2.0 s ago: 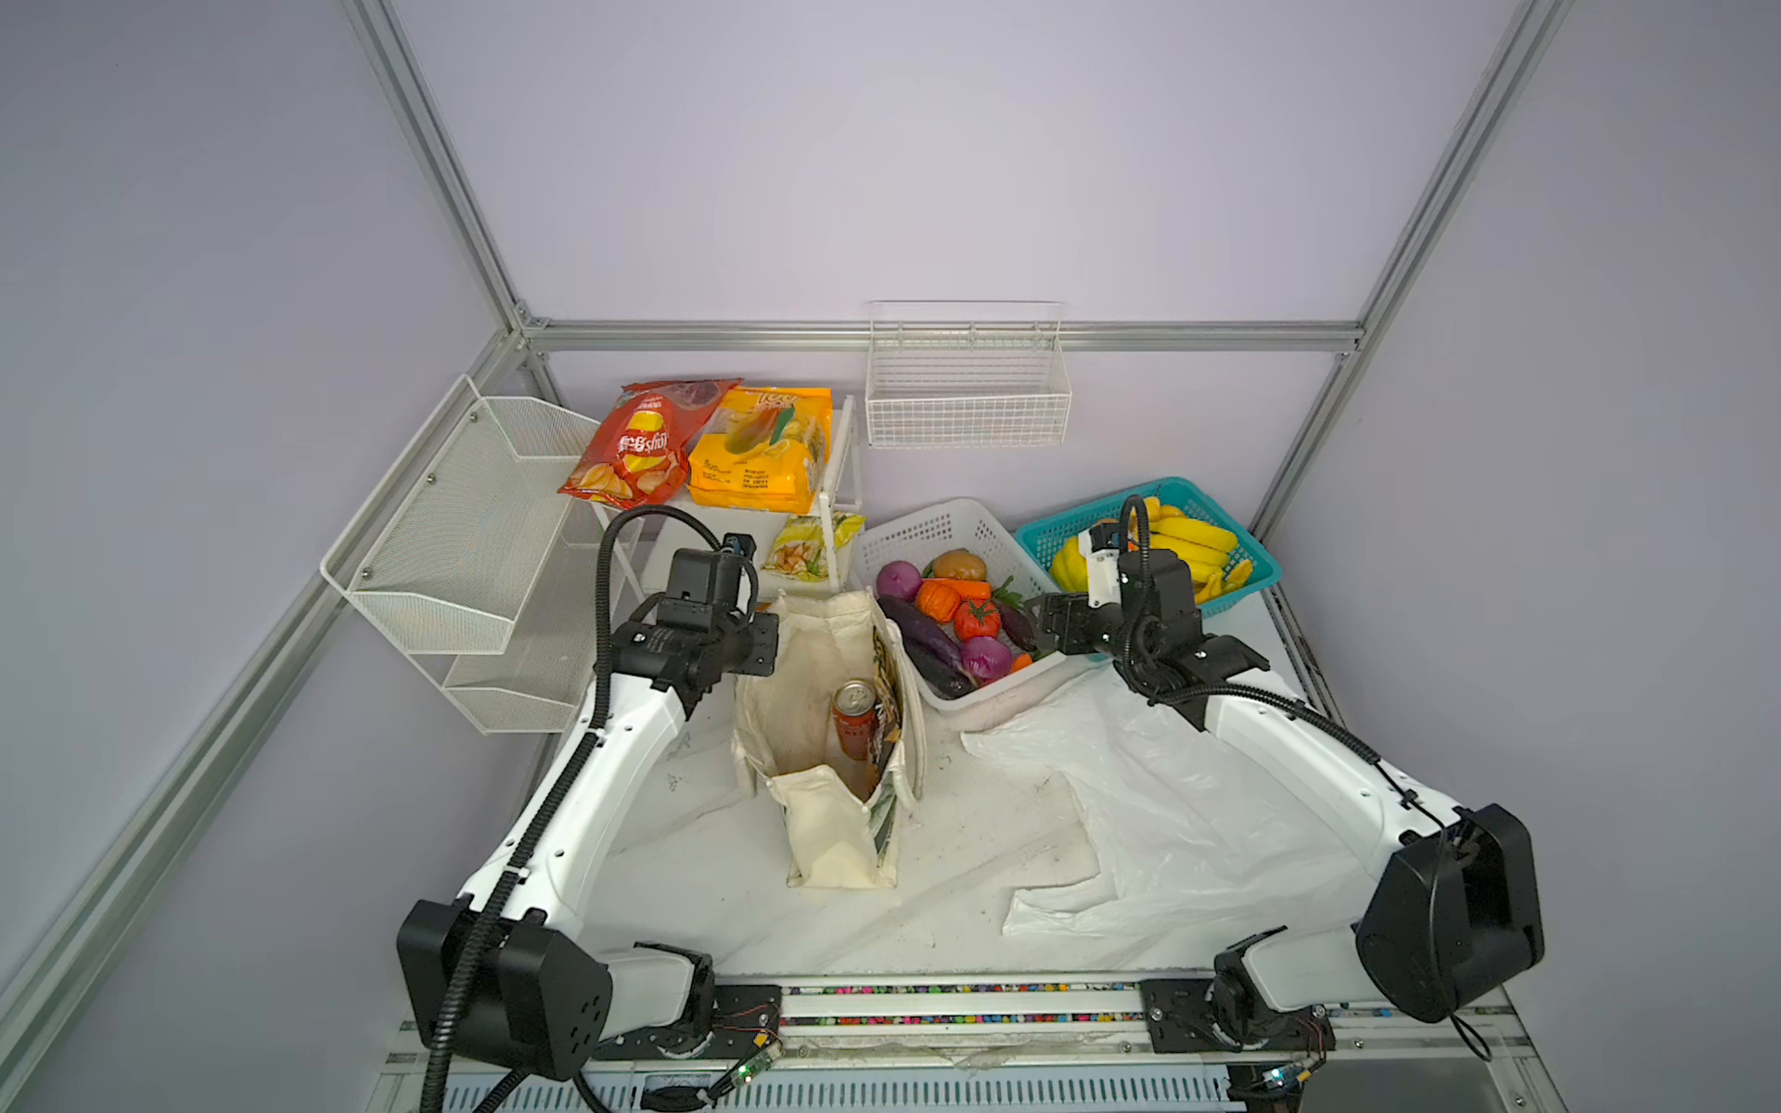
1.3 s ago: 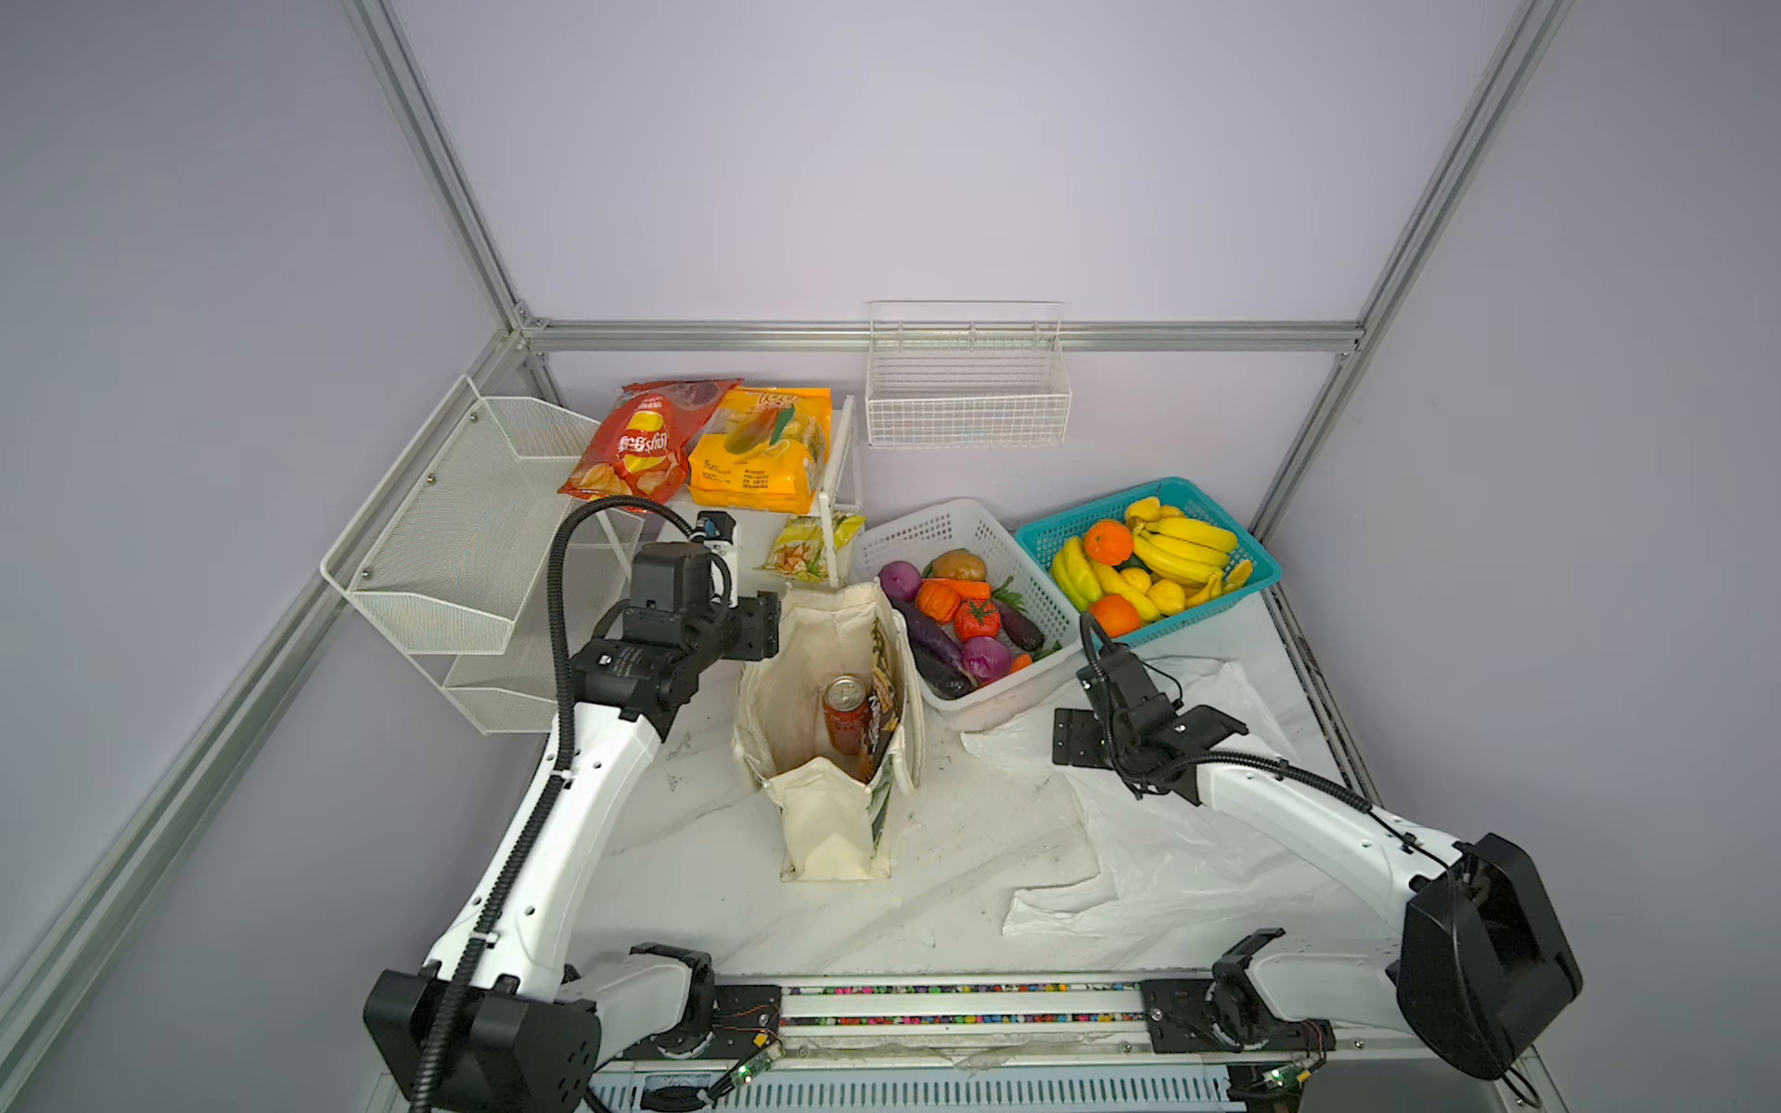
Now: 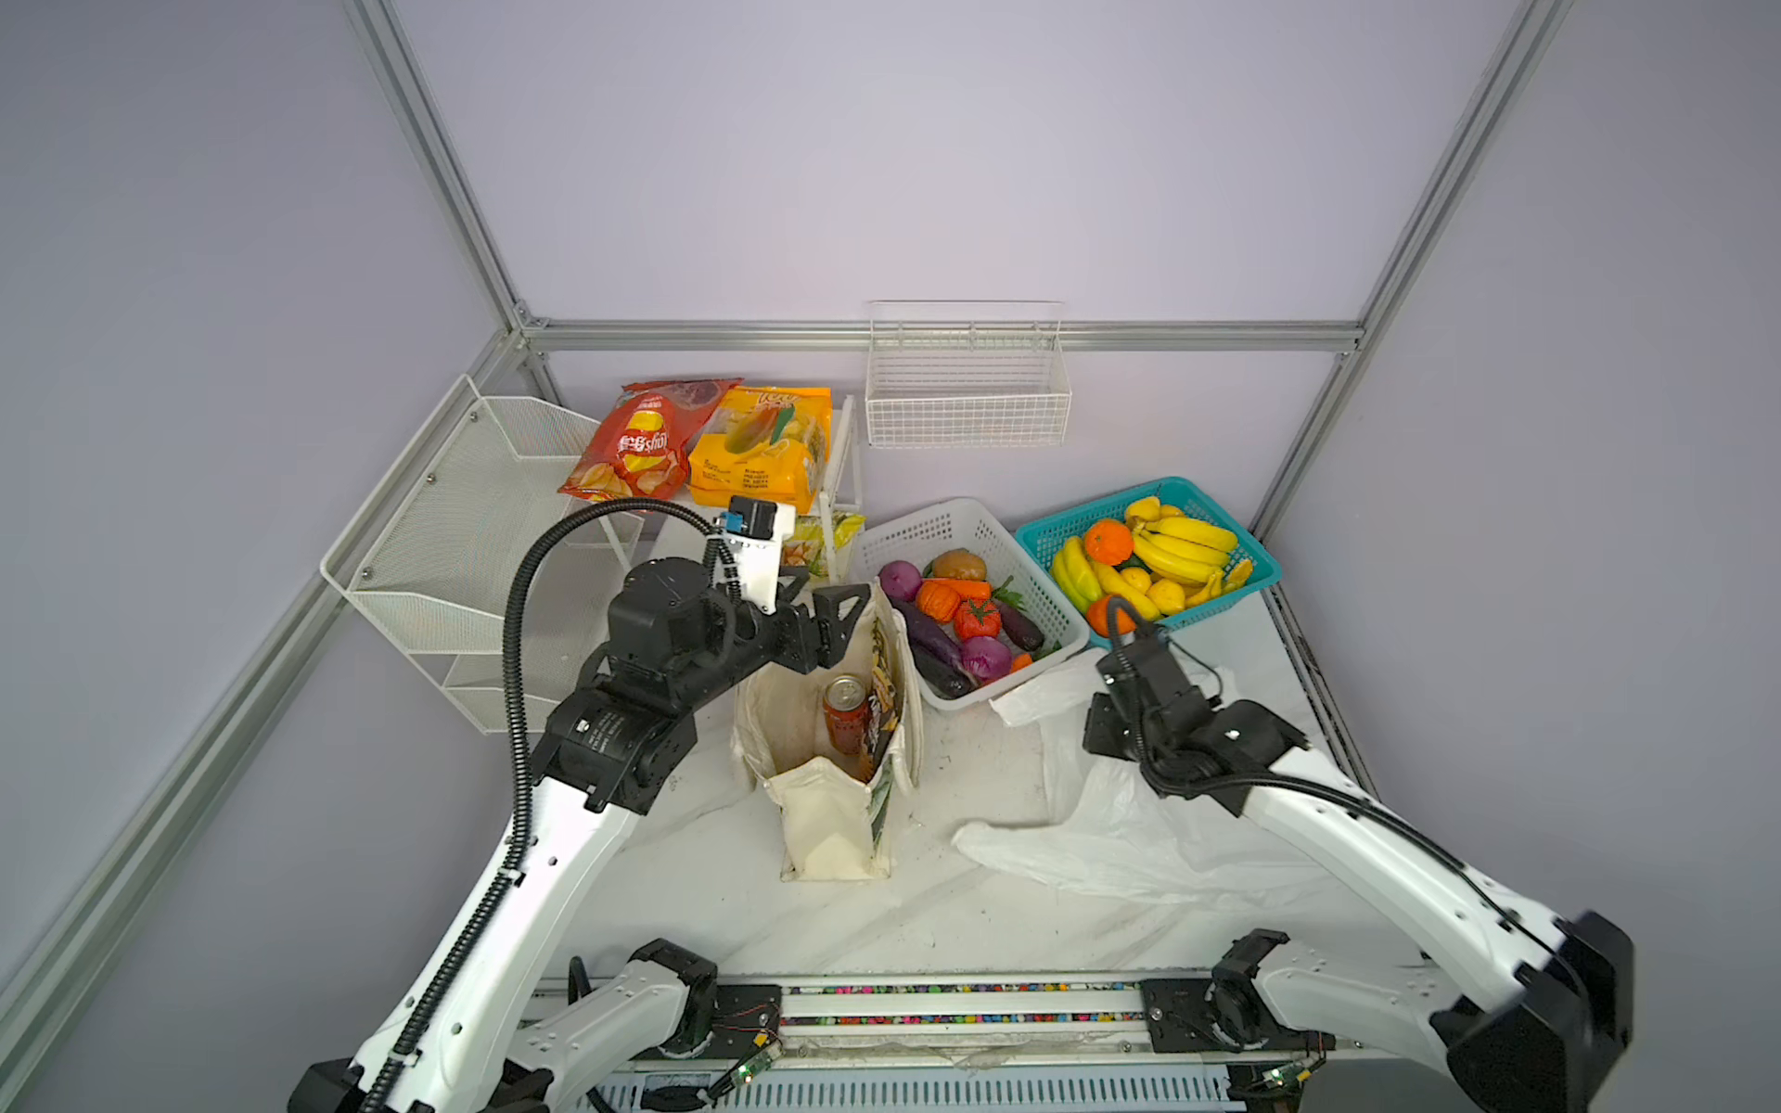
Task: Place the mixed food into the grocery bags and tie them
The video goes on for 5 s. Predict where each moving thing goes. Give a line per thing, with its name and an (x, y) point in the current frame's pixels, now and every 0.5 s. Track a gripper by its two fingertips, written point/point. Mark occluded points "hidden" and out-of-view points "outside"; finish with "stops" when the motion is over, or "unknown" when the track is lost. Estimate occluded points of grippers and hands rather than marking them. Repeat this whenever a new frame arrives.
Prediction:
white plastic bag: (1147, 787) (1101, 733) (1080, 682) (1066, 643) (1053, 604) (1030, 581) (991, 587) (968, 559) (959, 558) (969, 569) (975, 572)
robot's left gripper: (809, 572)/(865, 588) (893, 583)/(944, 606) (965, 620)/(1017, 628) (993, 620)/(1040, 623) (1006, 627)/(1008, 628) (970, 531)/(972, 532) (940, 523)/(941, 523) (901, 508)/(903, 508) (907, 523)/(909, 523) stops
robot's right gripper: (1107, 719)/(1109, 719) (1135, 583)/(1137, 584) (1122, 596)/(1123, 596) (1126, 569)/(1127, 569) (1144, 563)/(1145, 563) (1116, 536)/(1131, 538) (1136, 548)/(1203, 547) (1145, 520)/(1219, 535) (1089, 538)/(1149, 551) (1088, 521)/(1144, 529) (1080, 528)/(1130, 533)

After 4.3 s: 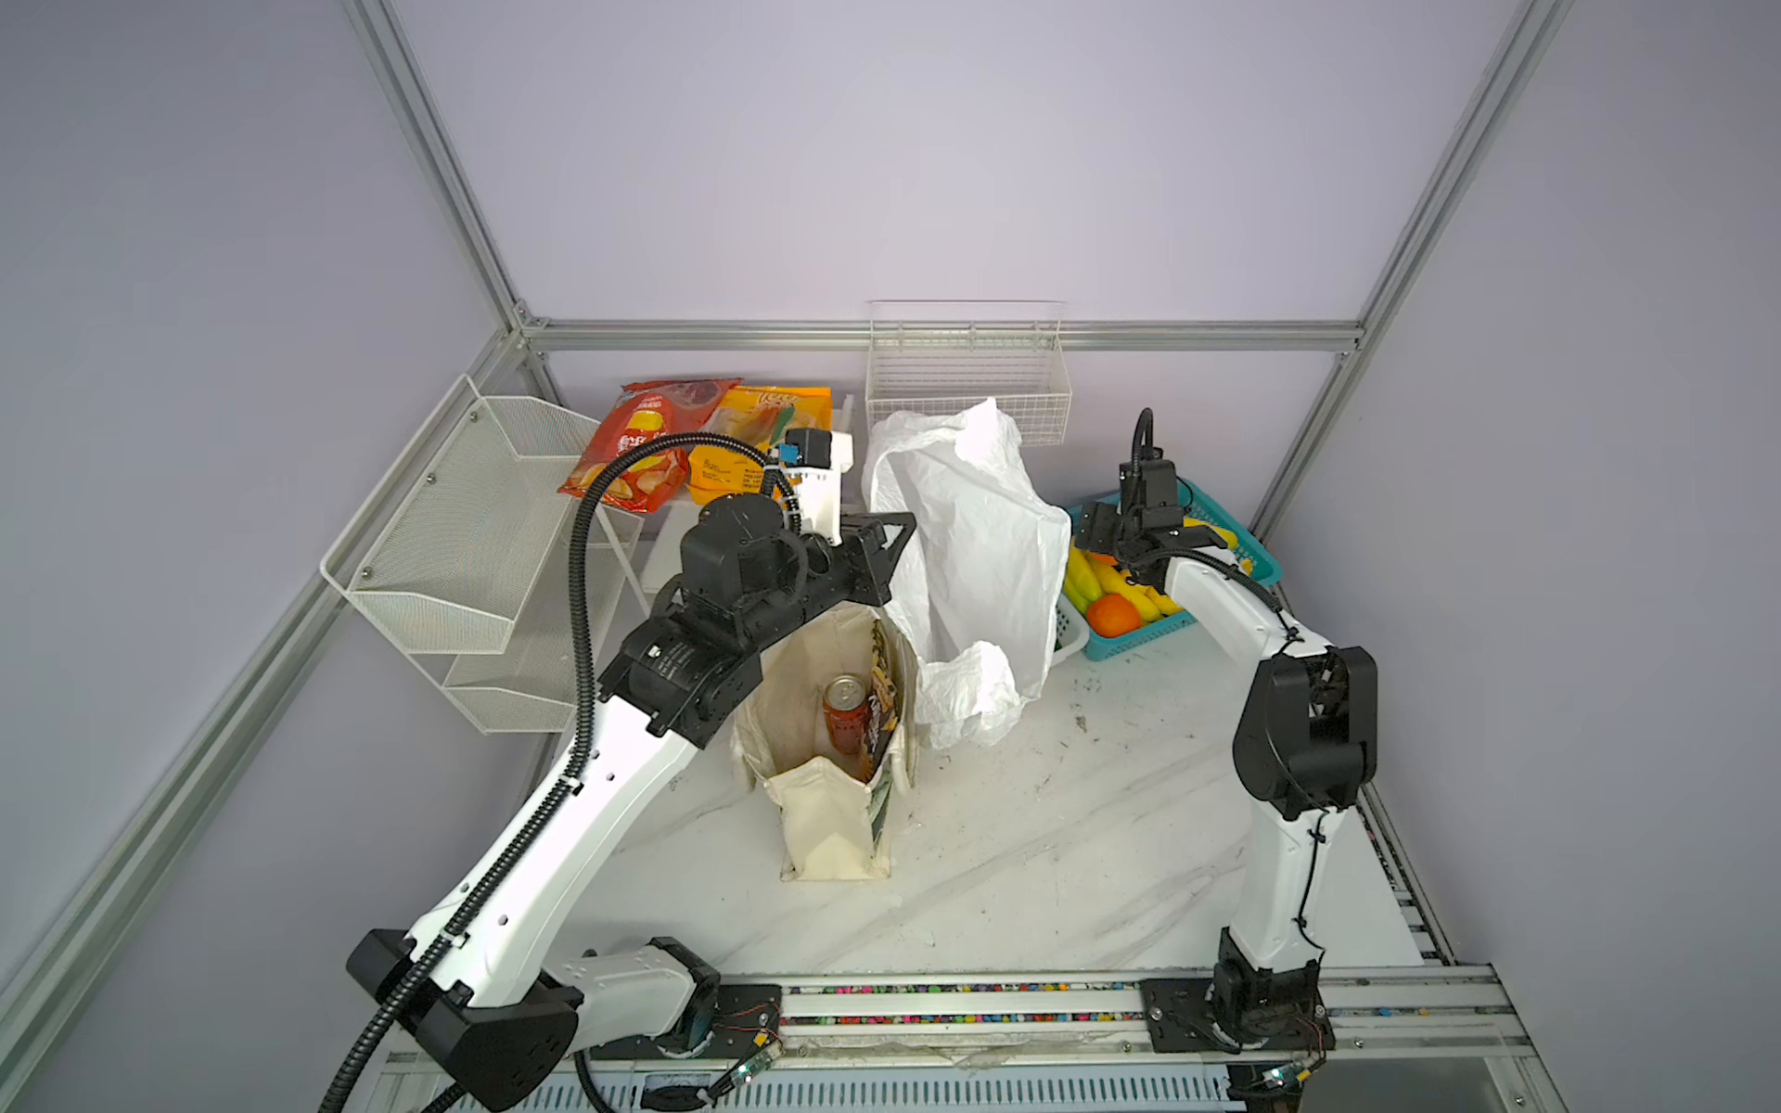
white plastic bag: (966, 568) (974, 570) (976, 575) (981, 580) (991, 590) (1010, 618) (1010, 646) (1022, 679) (1024, 701) (1005, 686) (987, 672)
orange: (1108, 543) hidden hidden hidden (1202, 526) (1158, 618) (1030, 648) (1044, 660) (1052, 673) hidden hidden
robot's left gripper: (912, 520)/(914, 520) (918, 520)/(920, 521) (920, 529)/(922, 529) (922, 530)/(924, 530) (946, 542)/(948, 542) (972, 560)/(974, 560) (994, 576)/(995, 577) (1037, 624)/(1038, 624) (1017, 624)/(1019, 624) (979, 607)/(980, 607) (922, 588)/(924, 587)
robot's right gripper: (1090, 519)/(1148, 528) (1082, 526)/(1133, 532) (1078, 526)/(1128, 531) (1084, 528)/(1125, 530) (1162, 510)/(1204, 510) (1130, 613)/(1147, 583) (1005, 643)/(1025, 620) (1032, 648)/(1071, 635) (1029, 668)/(1073, 658) (1024, 672)/(1074, 654) (1046, 631)/(1090, 607)

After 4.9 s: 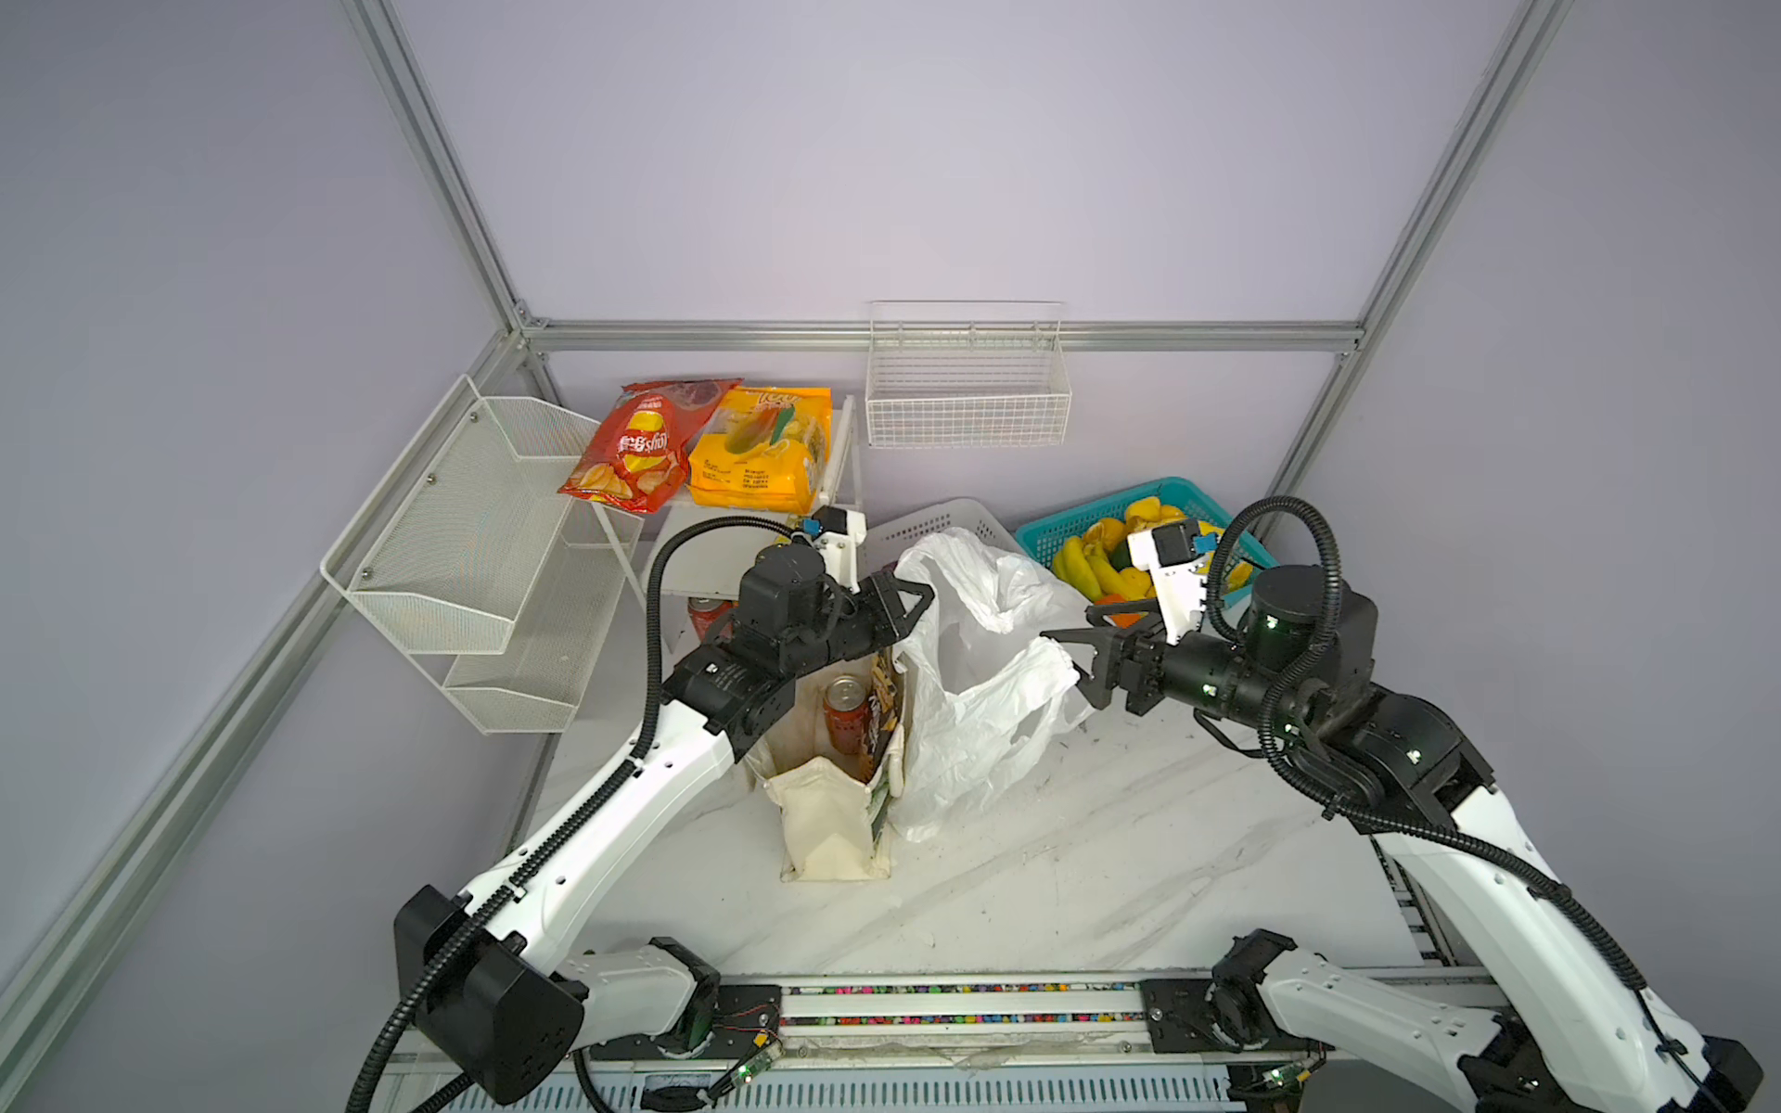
orange: (1113, 615) (1113, 615) (1113, 615) (1113, 615) (1113, 615) (1113, 615) (1113, 615) (1113, 615) (1119, 612) (1147, 595) (1129, 616)
robot's right gripper: (1041, 638)/(1085, 615) (1118, 545)/(1171, 551) (1104, 566)/(1164, 573) (1083, 551)/(1132, 552) (1081, 563)/(1120, 562) (1090, 593)/(1141, 594) (1093, 606)/(1143, 606) (1090, 608)/(1141, 610) (1094, 608)/(1136, 610) (1123, 564)/(1167, 571) (1134, 605)/(1163, 596)

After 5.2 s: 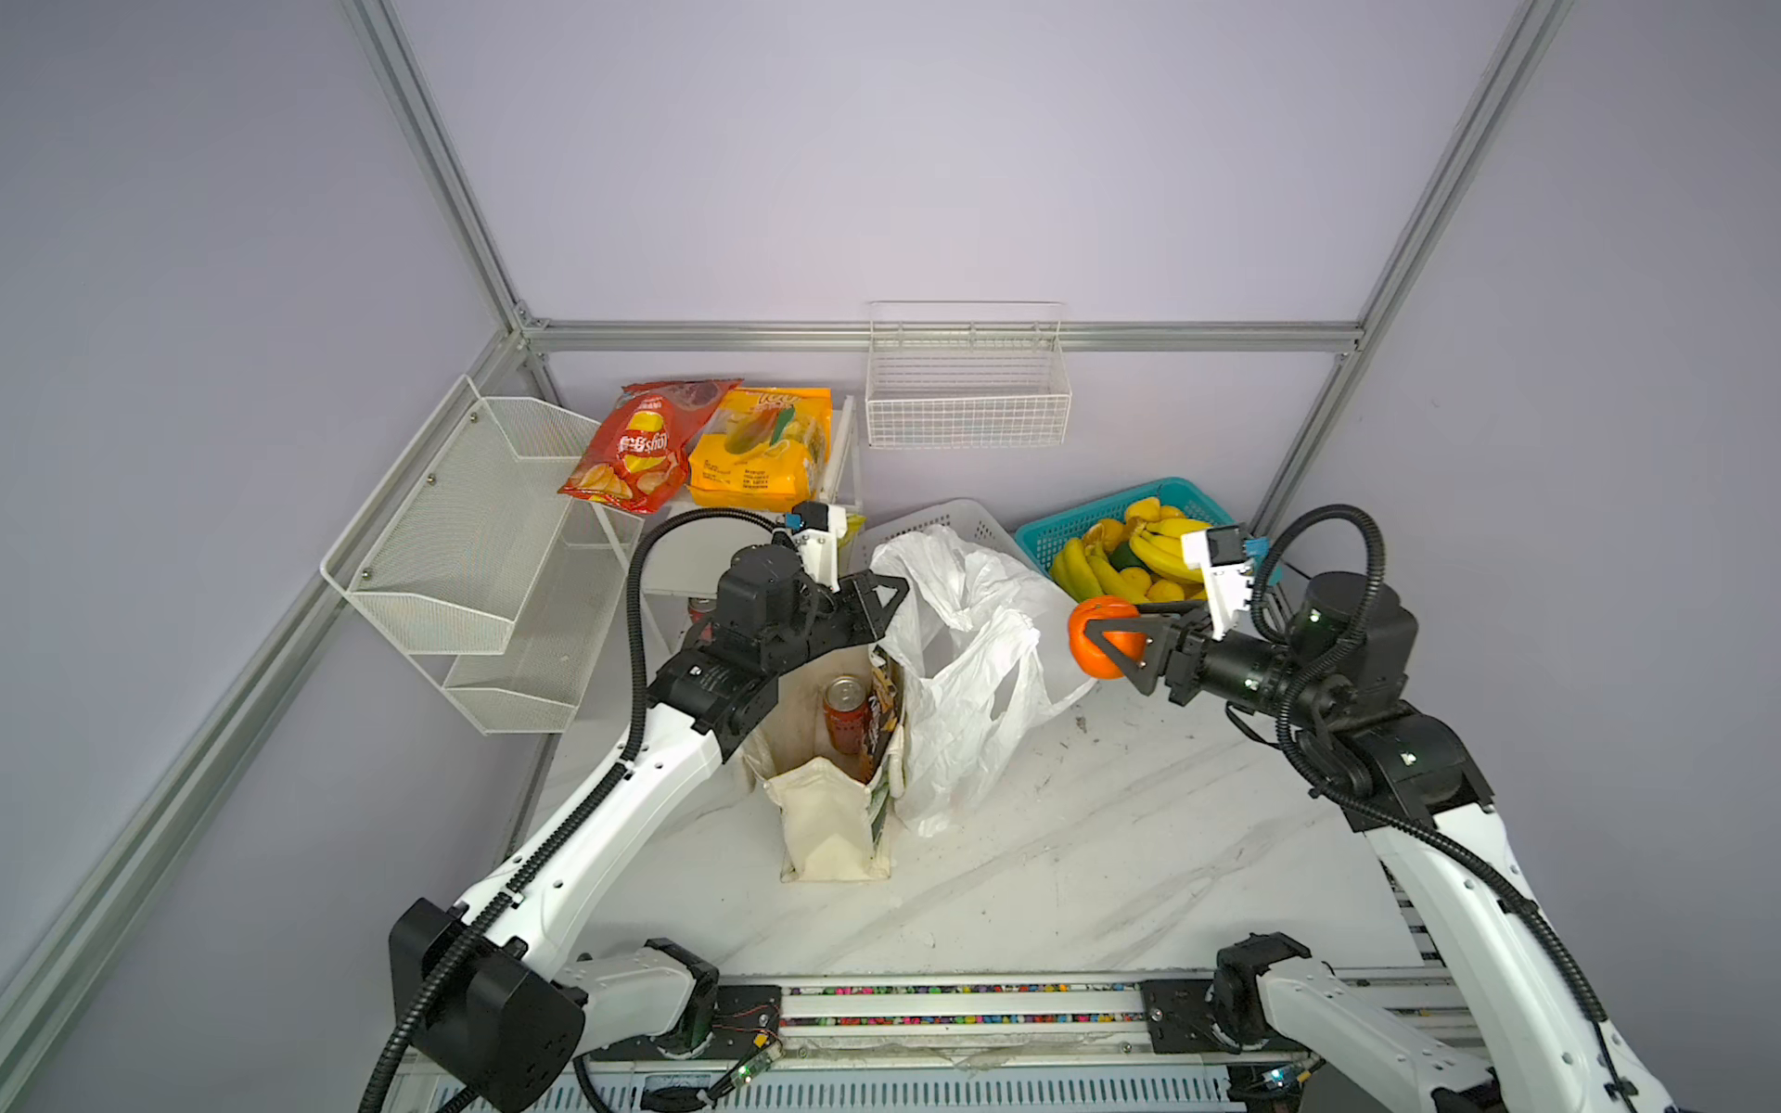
orange: (1105, 637) (1019, 676) hidden (1021, 693) hidden hidden hidden hidden hidden hidden hidden
robot's right gripper: (1088, 627)/(1113, 613) (985, 662)/(1018, 645) (1005, 671)/(1047, 654) (1001, 669)/(1057, 646) (1015, 633)/(1065, 605) (1100, 558)/(1158, 550) (1089, 562)/(1134, 568) (1071, 567)/(1103, 567) (1060, 572)/(1088, 572) (1062, 569)/(1080, 569) (1064, 541)/(1081, 542)

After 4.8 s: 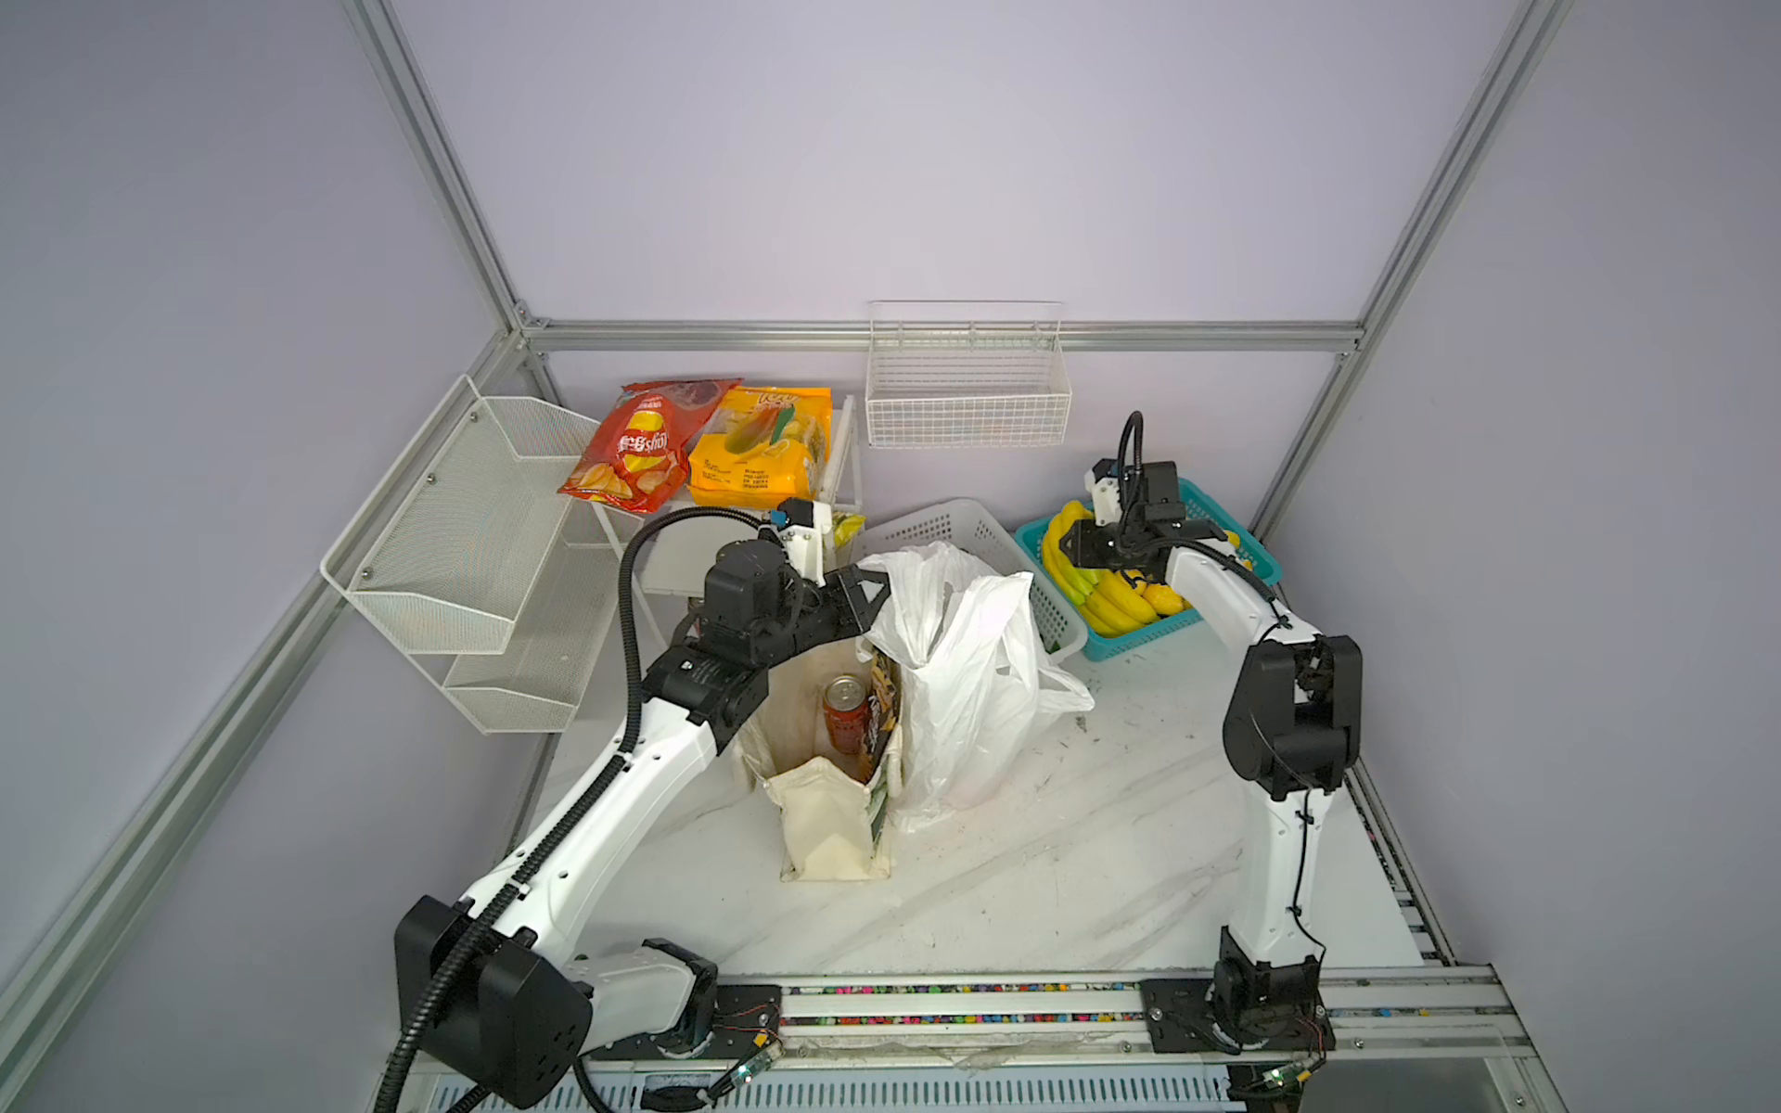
yellow banana bunch: (1077, 554) (1074, 548) (1111, 569) (1048, 646) (1022, 697) (1001, 758) (1002, 785) (1016, 761) (1001, 733) (1031, 704) (1040, 674)
robot's left gripper: (891, 580)/(893, 580) (891, 580)/(893, 580) (895, 583)/(897, 583) (914, 603)/(915, 603) (933, 602)/(934, 602) (945, 600)/(946, 600) (953, 593)/(954, 594) (949, 583)/(950, 583) (946, 587)/(947, 588) (948, 597)/(949, 598) (971, 624)/(972, 625)
robot's right gripper: (1062, 543)/(1079, 543) (1067, 539)/(1083, 540) (1111, 561)/(1128, 561) (1064, 650)/(1070, 639) (1058, 718)/(1057, 697) (1012, 766)/(1008, 749) (1022, 798)/(1019, 789) (1047, 764)/(1039, 752) (1014, 709)/(1011, 705) (1051, 692)/(1051, 698) (1057, 654)/(1056, 667)

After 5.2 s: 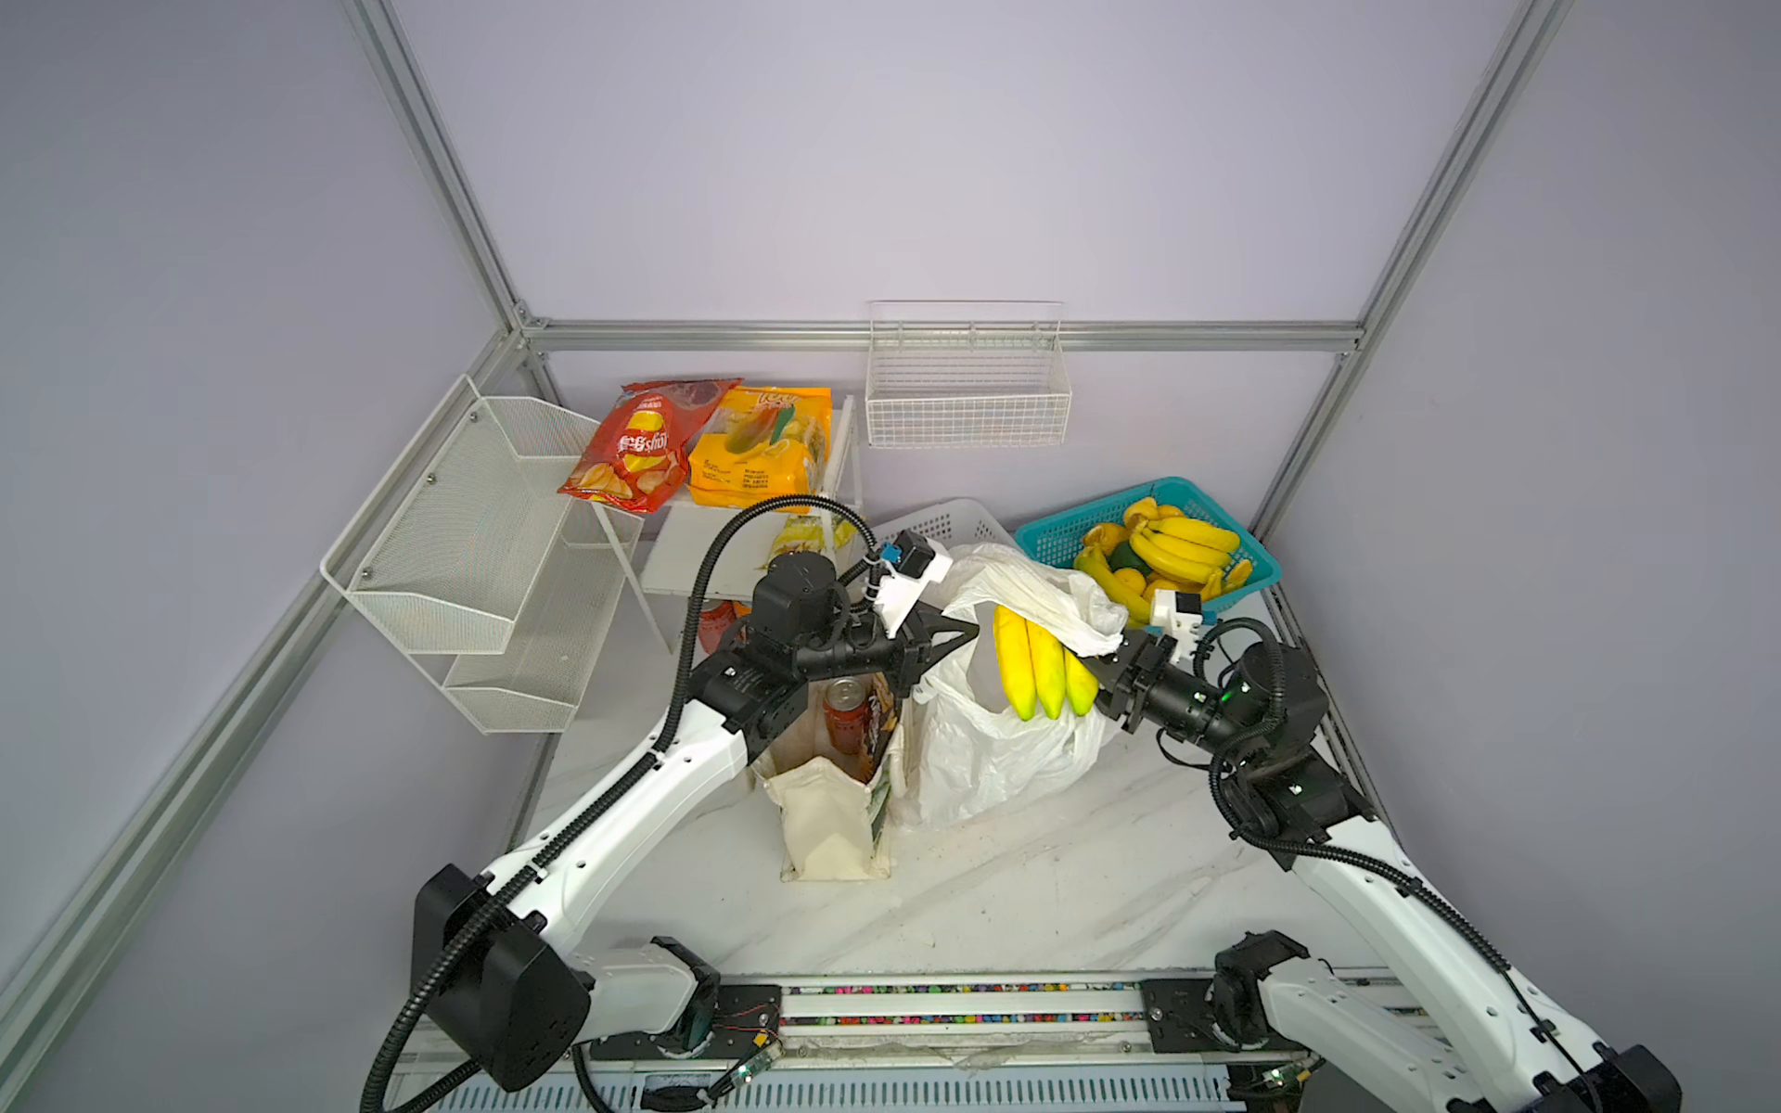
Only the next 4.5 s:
yellow banana bunch: (1043, 662) (1016, 662) (988, 718) hidden hidden hidden hidden hidden hidden hidden
robot's left gripper: (977, 629)/(978, 630) (983, 631)/(984, 632) (980, 619)/(981, 620) (945, 607)/(947, 608) (940, 621)/(941, 621) (943, 620)/(944, 620) (943, 621)/(944, 622) (943, 624)/(944, 624) (929, 620)/(947, 624) (856, 581)/(909, 599)
robot's right gripper: (1065, 633)/(1063, 648) (1025, 640)/(1032, 653) (1002, 671)/(1024, 682) (1044, 663)/(1074, 651) (1059, 678)/(1112, 627) (1012, 683)/(1063, 625) (992, 687)/(1037, 641) (1018, 665)/(1037, 649) (1023, 627)/(1024, 626) (1020, 589)/(1021, 589)

